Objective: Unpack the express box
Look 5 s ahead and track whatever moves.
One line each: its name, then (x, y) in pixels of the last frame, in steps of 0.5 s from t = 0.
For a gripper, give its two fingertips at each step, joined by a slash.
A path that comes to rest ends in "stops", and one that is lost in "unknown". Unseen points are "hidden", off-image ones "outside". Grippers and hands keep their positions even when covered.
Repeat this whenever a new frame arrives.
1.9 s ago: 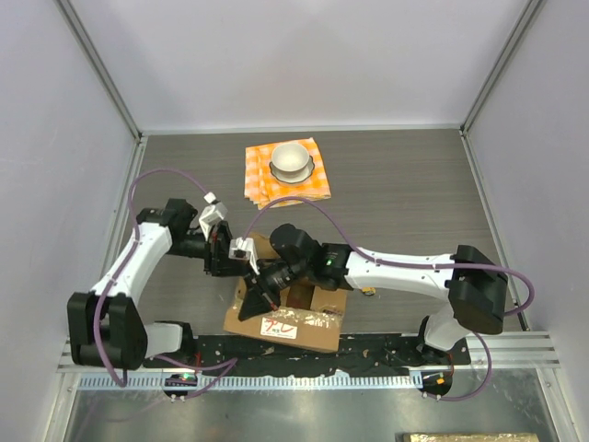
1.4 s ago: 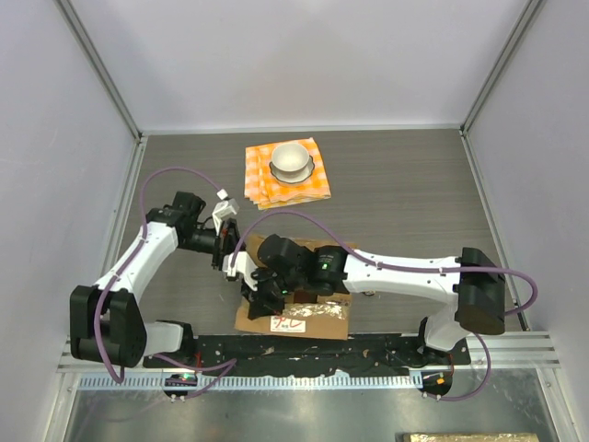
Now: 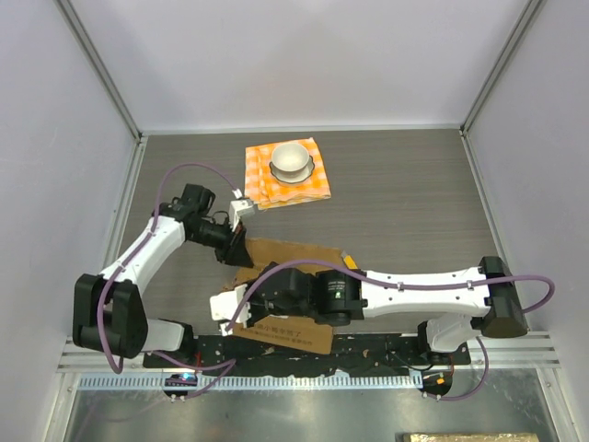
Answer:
brown cardboard shipping box: (290, 295) (285, 274) (282, 269) (279, 271) stops
robot's left gripper: (252, 262)/(253, 264) (222, 216)/(237, 235) (174, 208)/(192, 230) (231, 238)/(232, 267) (237, 238)/(235, 267) (242, 217)/(240, 254) (277, 249)/(266, 282) (278, 286)/(267, 314) (279, 282)/(271, 309) (282, 276)/(276, 305) (285, 274)/(279, 304)
robot's right gripper: (235, 291)/(235, 290) (244, 277)/(244, 277) (241, 268)/(241, 267) (237, 269)/(238, 268) (240, 256)/(249, 236) (305, 253)/(328, 233) (313, 252)/(336, 240) (317, 249)/(337, 238) (326, 246)/(345, 236) (314, 259)/(333, 251) (321, 249)/(338, 240)

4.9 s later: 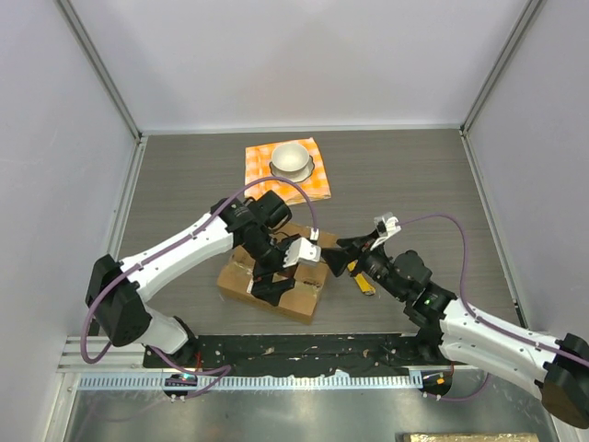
brown cardboard shipping box: (277, 273) (277, 273) (275, 274) (270, 276) (272, 274) (270, 273) (268, 277) (267, 275) (271, 270) (282, 254) (288, 243)
reddish-brown package with tan label: (283, 271) (283, 271) (283, 271) hidden hidden (277, 276) (276, 282) (274, 284) hidden (289, 242) (289, 242)
robot's left gripper: (285, 274)/(279, 305) (288, 273)/(282, 303) (290, 279)/(283, 309) (290, 279)/(283, 309) (288, 285)/(282, 311) (309, 297)/(303, 314) (305, 313)/(305, 314) (301, 319)/(301, 319) (300, 301)/(300, 301) (282, 289)/(282, 289) (267, 285)/(267, 302)
robot's right gripper: (320, 249)/(337, 240) (321, 257)/(341, 249) (319, 244)/(328, 243) (309, 249)/(311, 249) (312, 243)/(313, 243) (302, 243)/(302, 243) (304, 250)/(304, 250) (304, 254)/(314, 247) (312, 251)/(312, 251) (336, 236)/(336, 236) (343, 245)/(344, 245)

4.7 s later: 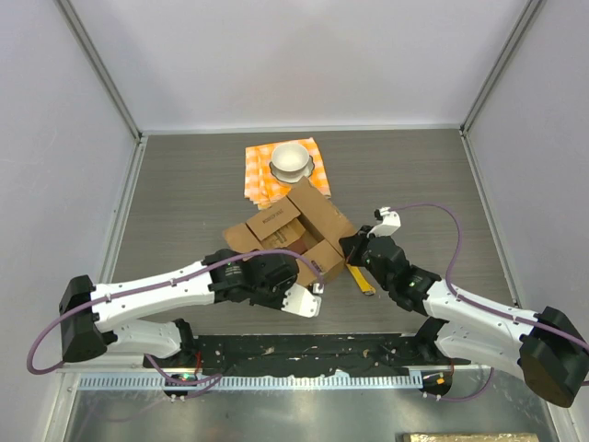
reddish-brown package with tan label: (289, 242) (289, 242) (289, 242) (289, 242) (289, 242) (289, 242) (289, 242) (289, 242) (289, 242) (286, 242) (274, 214)
robot's left gripper: (274, 291)/(274, 291) (264, 286)/(266, 295) (271, 282)/(274, 294) (269, 270)/(277, 293) (266, 275)/(273, 298) stops
robot's right gripper: (343, 241)/(343, 241) (337, 252)/(354, 252) (343, 202)/(358, 198) (301, 235)/(316, 228) (294, 244)/(309, 236) (292, 235)/(294, 234) (287, 219)/(292, 216) (293, 235)/(307, 229) (291, 234)/(304, 229) (290, 230)/(290, 230) (289, 200)/(289, 200)

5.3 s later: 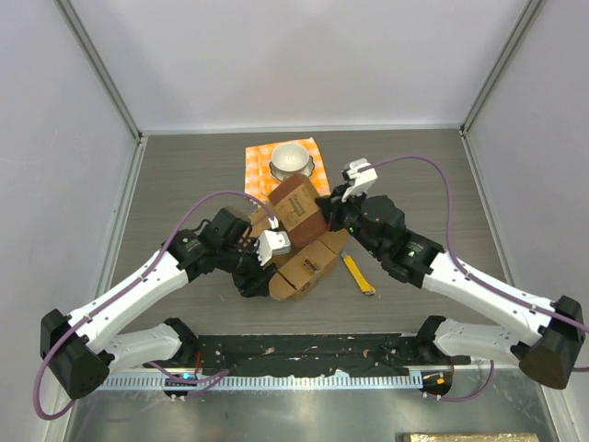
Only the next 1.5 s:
reddish-brown package with tan label: (299, 210) (337, 221) (371, 230) (371, 230)
robot's left gripper: (264, 277)/(269, 293) (263, 275)/(269, 295) (271, 234)/(282, 265) (223, 148)/(251, 162)
robot's right gripper: (319, 197)/(319, 197) (393, 209)/(393, 209) (385, 226)/(410, 233) (379, 179)/(410, 189)

